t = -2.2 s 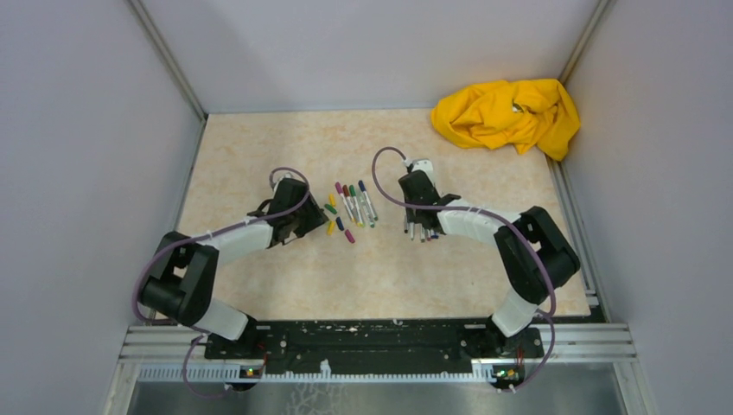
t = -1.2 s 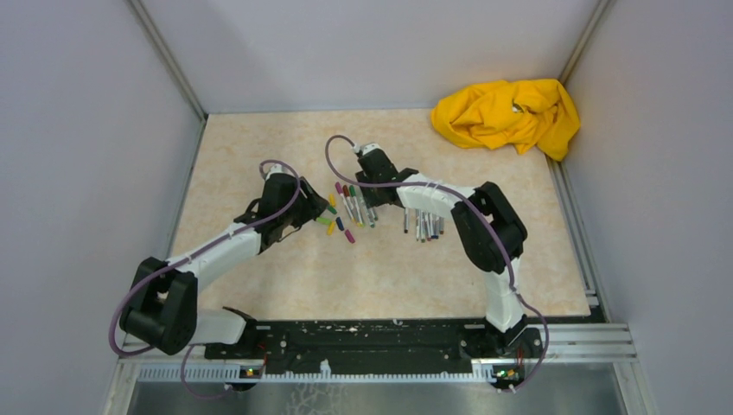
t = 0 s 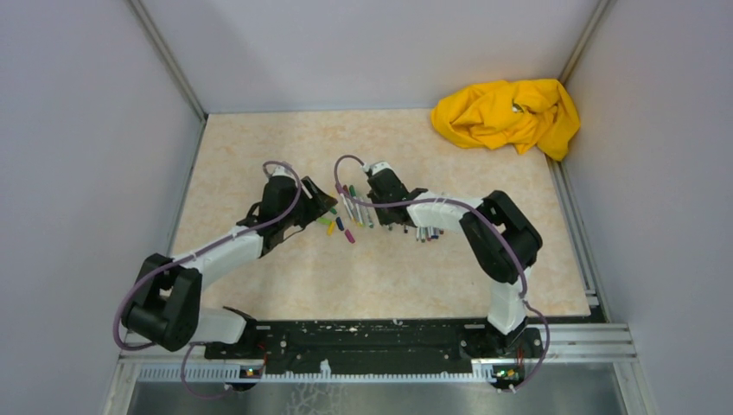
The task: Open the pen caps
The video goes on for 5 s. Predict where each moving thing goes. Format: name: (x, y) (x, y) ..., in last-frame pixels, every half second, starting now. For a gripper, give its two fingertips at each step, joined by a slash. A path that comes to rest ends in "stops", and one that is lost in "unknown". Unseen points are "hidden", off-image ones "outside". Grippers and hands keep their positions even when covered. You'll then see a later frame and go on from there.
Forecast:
white pen with blue tip: (381, 211) (376, 221) (367, 228) (364, 232) (363, 233) (363, 235) (369, 241) (392, 234) (409, 223) (412, 220) (413, 217)
blue pen cap: (371, 195) (367, 203) (360, 209) hidden hidden hidden hidden hidden hidden hidden (323, 242)
robot's left gripper: (321, 210)/(336, 201) (348, 213)/(361, 205) (353, 214)/(366, 206) (355, 210)/(357, 208) (357, 208)/(359, 207) (361, 208)/(362, 207) (358, 204)/(360, 203) (332, 186)/(333, 185) (316, 216)/(318, 215) (314, 222)/(319, 219) (315, 223)/(320, 219)
robot's right gripper: (383, 215)/(383, 215) (375, 225)/(375, 225) (364, 233)/(364, 233) (363, 236)/(363, 236) (361, 236)/(362, 235) (357, 232)/(359, 232) (363, 236)/(363, 236) (386, 243)/(386, 243) (411, 221)/(411, 221) (411, 214)/(412, 214) (411, 212)/(413, 212)

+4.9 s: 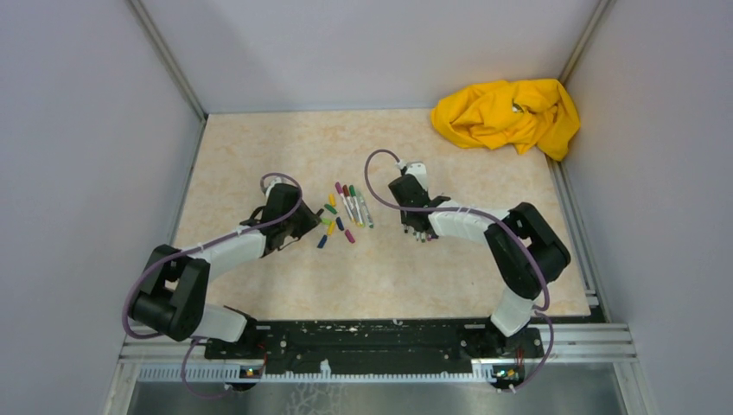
white pen with pale green tip: (366, 211) (366, 211) (366, 211) (366, 211) (367, 211) (369, 209) (375, 215) (378, 223) (373, 229) (368, 235) (366, 235)
pale green pen cap: (360, 197) (360, 197) (360, 197) hidden hidden hidden hidden (371, 208) (365, 214) (360, 220) (357, 220)
robot's left gripper: (314, 223)/(319, 219) (315, 223)/(320, 219) (311, 222)/(326, 210) (312, 219)/(329, 207) (312, 220)/(328, 207) (312, 222)/(328, 209) (320, 219)/(334, 207) (336, 222)/(350, 210) (347, 223)/(364, 210) (351, 221)/(363, 211) (358, 217)/(358, 217)
robot's right gripper: (412, 213)/(413, 213) (410, 212)/(415, 212) (393, 202)/(403, 199) (369, 207)/(380, 203) (364, 213)/(375, 209) (369, 213)/(371, 212) (375, 220)/(376, 220) (380, 224)/(380, 224) (369, 240)/(369, 240) (364, 244)/(364, 244) (365, 245)/(365, 245)

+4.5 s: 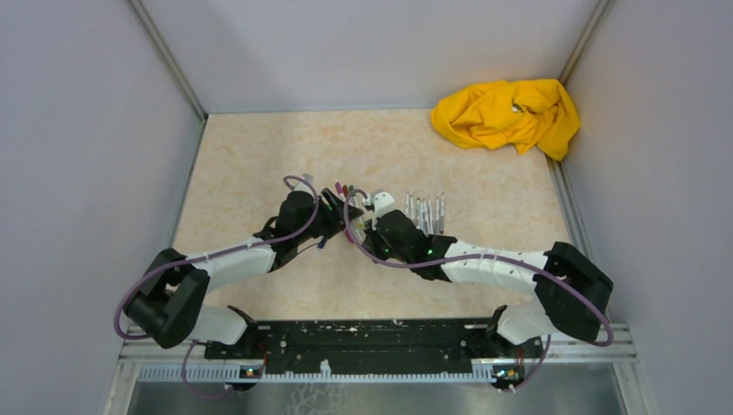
white pen with pale green tip: (368, 235) (366, 235) (364, 234) (361, 228) (354, 214) (359, 224) (364, 231) (367, 232) (370, 233) (376, 233) (381, 233)
pale green pen cap: (360, 220) (357, 220) (355, 219) (351, 212) (342, 197) (349, 205) (356, 213) (360, 215) (363, 216) (369, 216) (375, 216)
robot's left gripper: (352, 220)/(362, 211) (358, 217)/(358, 217) (355, 214)/(355, 214) (341, 194)/(341, 193) (338, 181)/(338, 181) (350, 197)/(351, 196) (361, 207)/(362, 206) (366, 212)/(366, 211) (363, 208)/(364, 208) (374, 203)/(374, 203) (376, 208)/(376, 207)
robot's right gripper: (364, 244)/(364, 244) (365, 245)/(365, 245) (365, 245)/(365, 245) (379, 251)/(379, 251) (391, 263)/(398, 260) (374, 244)/(388, 237) (359, 236)/(373, 228) (358, 234)/(370, 228) (362, 230)/(363, 230) (374, 227)/(375, 226) (377, 230)/(378, 230)

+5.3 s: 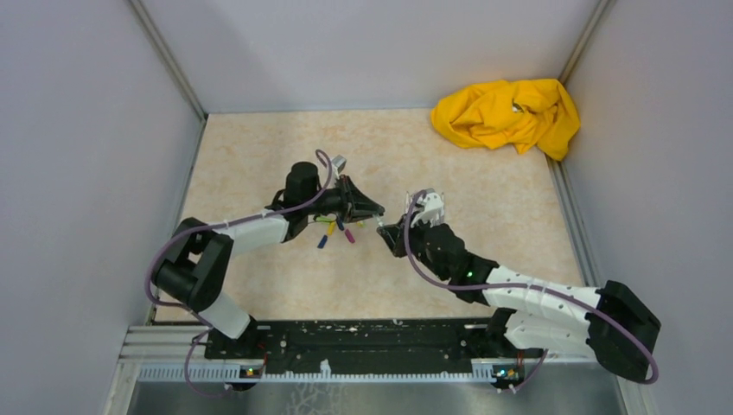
white pen with pale green tip: (385, 234) (380, 259) (390, 243) hidden hidden (409, 221) stops
pale green pen cap: (379, 217) (348, 176) (339, 169) (320, 209) (316, 229) stops
robot's left gripper: (381, 207)/(381, 207) (351, 169)/(351, 169) (342, 162)/(342, 162) (319, 201)/(319, 201) (314, 225)/(315, 225) (314, 227)/(318, 225) (314, 227)/(318, 225) (304, 229)/(321, 220) (300, 220)/(320, 209) stops
robot's right gripper: (380, 230)/(381, 229) (379, 260)/(379, 260) (386, 241)/(387, 241) (398, 209)/(399, 209) (411, 210)/(412, 210) (413, 213)/(413, 213) (410, 213)/(415, 212) (407, 208)/(415, 206) (365, 196)/(379, 190) (349, 204)/(363, 197) (352, 206)/(365, 200)

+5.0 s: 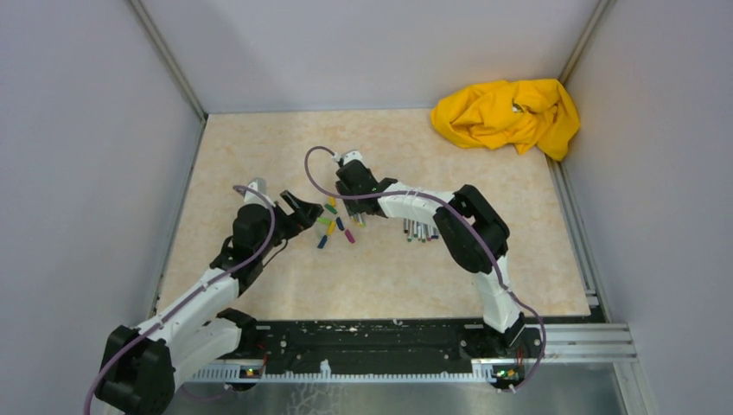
white pen with green tip: (357, 207) (357, 207) (360, 206) (360, 206) (361, 206) (362, 206) (363, 206) (365, 206) (372, 217) (371, 228) (369, 236)
dark green pen cap: hidden hidden hidden hidden hidden hidden hidden hidden (365, 205) (360, 211) (358, 218)
robot's left gripper: (300, 216)/(320, 206) (300, 216)/(319, 206) (300, 218)/(318, 208) (300, 218)/(319, 209) (300, 219)/(319, 209) (300, 219)/(318, 209) (300, 221)/(318, 211) (300, 221)/(318, 211) (302, 224)/(321, 213) (325, 223)/(342, 210) (348, 220)/(364, 208)
robot's right gripper: (352, 206)/(365, 200) (353, 206)/(365, 200) (352, 207)/(364, 202) (352, 205)/(363, 200) (354, 200)/(365, 195) (356, 201)/(367, 197) (358, 208)/(369, 203) (360, 208)/(364, 206) (367, 214)/(367, 214) (372, 225)/(372, 225) (370, 236)/(370, 236)

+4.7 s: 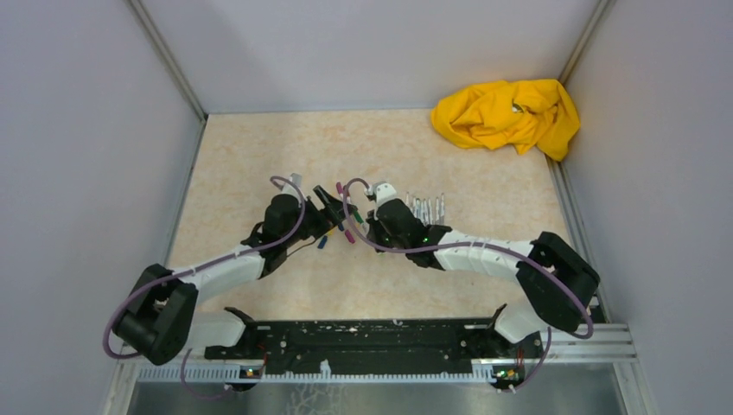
white pen with green tip: (369, 233) (369, 238) (368, 242) (367, 242) (366, 242) (367, 245) (374, 252) (384, 245) (388, 222) (394, 210) (397, 210)
dark green pen cap: (359, 217) (357, 220) (356, 221) (356, 222) (356, 222) hidden hidden hidden hidden hidden (320, 235)
robot's left gripper: (340, 220)/(355, 208) (353, 223)/(367, 211) (359, 216)/(365, 211) (362, 219)/(363, 218) (364, 219)/(365, 218) (366, 221)/(367, 221) (366, 219)/(366, 218) (340, 192)/(341, 192) (320, 224)/(321, 223) (316, 232)/(318, 231) (314, 235)/(319, 232)
robot's right gripper: (369, 234)/(369, 234) (366, 238)/(366, 238) (366, 241)/(366, 241) (365, 240)/(365, 240) (363, 241)/(365, 240) (358, 238)/(362, 237) (362, 236)/(362, 236) (383, 252)/(383, 252) (389, 210)/(389, 210) (395, 203)/(396, 203) (401, 207)/(405, 207)

